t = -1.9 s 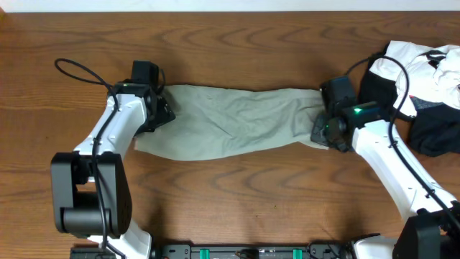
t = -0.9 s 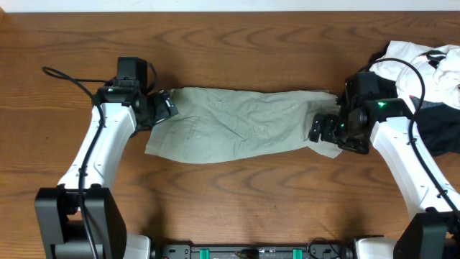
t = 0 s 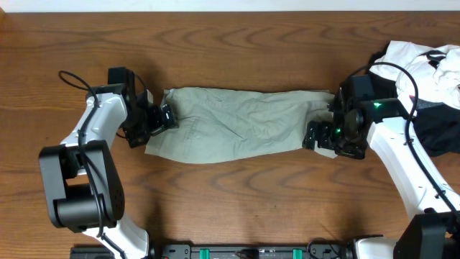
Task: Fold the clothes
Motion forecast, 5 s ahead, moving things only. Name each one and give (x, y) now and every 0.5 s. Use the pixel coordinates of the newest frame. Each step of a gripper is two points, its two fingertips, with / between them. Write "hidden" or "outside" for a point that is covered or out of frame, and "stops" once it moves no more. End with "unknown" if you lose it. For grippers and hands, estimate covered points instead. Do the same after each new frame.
khaki green shorts: (236, 124) (236, 124) (240, 123) (242, 122) (234, 113) (194, 94) (115, 108) (158, 86) (143, 53) (155, 83) (140, 54)
robot's left gripper: (151, 139)/(178, 126) (154, 142)/(180, 130) (167, 140)/(184, 131) (179, 138)/(180, 138) (168, 110)/(169, 110) (147, 82)/(148, 82) (112, 58)/(113, 59) (94, 11)/(96, 11) outside outside (102, 4)/(103, 3)
robot's right gripper: (304, 144)/(337, 151) (304, 144)/(337, 151) (304, 144)/(337, 150) (303, 143)/(337, 150) (303, 143)/(337, 150) (302, 143)/(335, 150) (302, 143)/(334, 150) (280, 139)/(300, 143) (248, 142)/(248, 142) (175, 146)/(175, 146) (135, 154)/(135, 154)

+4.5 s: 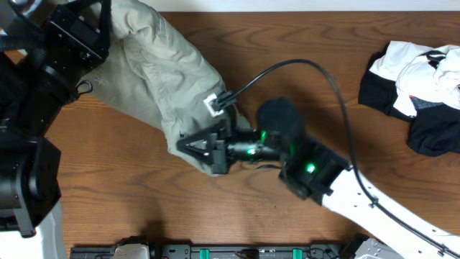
khaki green shorts: (155, 83) (140, 54) (137, 78) (133, 104) (129, 129) (138, 85) (127, 98) (111, 126) (101, 133) (160, 107) (221, 110)
robot's left gripper: outside (102, 4)/(103, 3) (95, 32)/(96, 31) (77, 53)/(78, 52) (85, 69)/(86, 69) (105, 28)/(106, 27) (150, 26)/(151, 26) (83, 79)/(84, 78) (40, 91)/(42, 90) (135, 54)/(136, 54) (270, 30)/(271, 30)
robot's right gripper: (175, 146)/(175, 146) (135, 154)/(135, 154) (143, 128)/(143, 128) (209, 96)/(209, 96) (242, 85)/(243, 85) (292, 88)/(294, 89) (319, 111)/(320, 111) (319, 114)/(322, 115) (319, 116)/(322, 117) (321, 119)/(323, 120) (366, 132)/(370, 135)

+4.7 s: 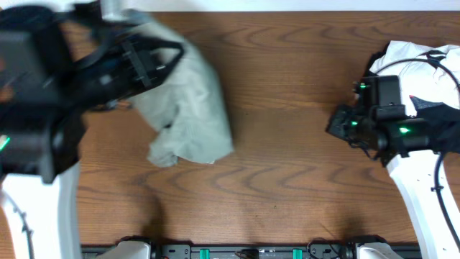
khaki green shorts: (183, 97) (247, 118) (311, 140) (298, 149) (266, 155) (262, 158) (262, 158) (262, 158) (262, 159) stops
robot's left gripper: (190, 47)/(191, 47) (327, 31)/(328, 31) (300, 77)/(301, 77) (217, 110)/(221, 109) (153, 106)/(157, 105) (135, 109)/(148, 105) (179, 112)/(194, 112) (201, 139)/(202, 139) (213, 151)/(213, 151) (205, 153)/(207, 153) (188, 148)/(192, 147)
robot's right gripper: (333, 122)/(334, 123) (377, 137)/(382, 141) (378, 142)/(383, 145) (377, 142)/(382, 146) (374, 141)/(378, 144) (360, 138)/(381, 152) (344, 155)/(350, 159) (286, 154)/(286, 154) (264, 158)/(264, 158) (270, 173)/(271, 174) (284, 174)/(288, 177)

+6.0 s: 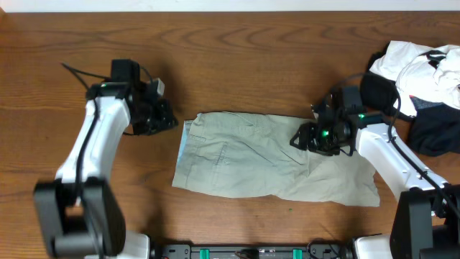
khaki green shorts: (273, 158) (273, 158) (273, 158) (273, 158) (262, 157) (234, 151) (212, 145) stops
robot's left gripper: (170, 123)/(180, 121) (215, 137)/(229, 138) (239, 148)/(241, 148) (232, 158)/(234, 158) (219, 154)/(220, 154) (188, 144)/(189, 143) (162, 140)/(170, 135) (147, 133)/(175, 118) (148, 136)/(175, 121) stops
robot's right gripper: (291, 141)/(305, 144) (320, 138)/(323, 138) (315, 152)/(315, 152) (316, 159)/(316, 159) (326, 162)/(327, 162) (331, 161)/(331, 161) (319, 155)/(339, 161) (294, 150)/(320, 159) (281, 148)/(306, 159) (274, 150)/(289, 158) (288, 155)/(288, 155)

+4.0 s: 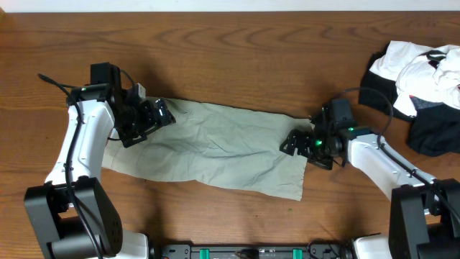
khaki green shorts: (209, 145) (210, 146) (211, 146) (252, 147) (260, 143) (244, 145) (232, 145) (217, 146) stops
robot's right gripper: (281, 148)/(306, 159) (274, 150)/(289, 158) (288, 155)/(288, 155) (332, 156)/(332, 156) (332, 129)/(332, 129) (288, 135)/(288, 135) (257, 147)/(258, 147) (228, 142)/(239, 142) (218, 126)/(251, 123) (276, 116)/(314, 118) (241, 146)/(269, 144)

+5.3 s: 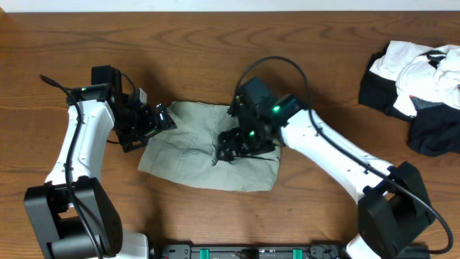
khaki green shorts: (214, 146) (214, 146) (214, 146) (212, 147) (209, 149) (206, 152) (206, 153) (206, 153) (203, 152) (200, 151) (228, 140)
robot's left gripper: (148, 141)/(176, 126) (148, 141)/(176, 126) (148, 141)/(176, 126) (148, 141)/(176, 126) (148, 141)/(176, 126) (152, 140)/(179, 126) (164, 136)/(189, 125) stops
robot's right gripper: (218, 156)/(246, 151) (220, 158)/(245, 152) (276, 118)/(279, 118) (267, 137)/(267, 137) (240, 157)/(240, 157) (248, 143)/(260, 144) (259, 147)/(281, 151) (246, 162)/(274, 173) (241, 161)/(266, 174) (240, 164)/(250, 170) (278, 157)/(279, 158)

